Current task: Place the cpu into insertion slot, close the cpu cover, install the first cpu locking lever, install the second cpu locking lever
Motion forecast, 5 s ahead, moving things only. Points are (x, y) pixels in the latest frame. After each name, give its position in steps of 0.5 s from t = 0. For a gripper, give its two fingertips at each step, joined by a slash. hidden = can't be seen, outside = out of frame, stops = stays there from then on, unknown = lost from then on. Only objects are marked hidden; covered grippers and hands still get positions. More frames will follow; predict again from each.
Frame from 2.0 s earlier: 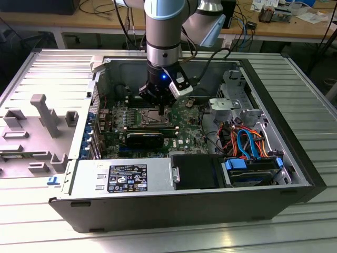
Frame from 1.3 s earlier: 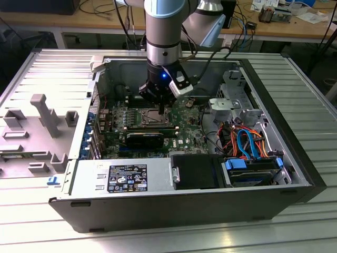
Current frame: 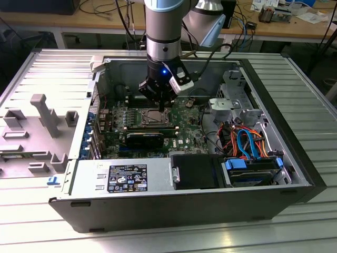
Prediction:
gripper: (161, 110)/(161, 110) (161, 110)/(161, 110) (162, 111)/(161, 111) (162, 114)/(162, 114) (162, 115)/(162, 115) (162, 114)/(162, 114) (162, 115)/(162, 115) (162, 118)/(162, 118) (161, 119)/(160, 119) (157, 120)/(157, 120) (157, 120)/(157, 120)

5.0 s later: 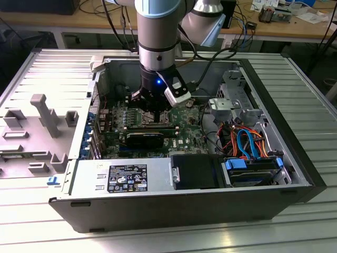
gripper: (157, 120)/(157, 120) (157, 120)/(157, 120) (157, 120)/(157, 120) (156, 120)/(155, 120) (153, 120)/(152, 120) (150, 121)/(150, 121) (149, 121)/(149, 121) (148, 121)/(148, 121) (147, 122)/(147, 122) (146, 122)/(145, 122) (144, 123)/(144, 123)

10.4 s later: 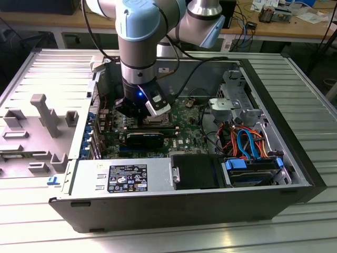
gripper: (141, 124)/(140, 124) (140, 122)/(140, 122) (140, 116)/(140, 116) (143, 112)/(142, 112) (145, 111)/(145, 111) (147, 113)/(146, 113) (147, 118)/(147, 118) (146, 120)/(145, 120) (143, 121)/(142, 121) stops

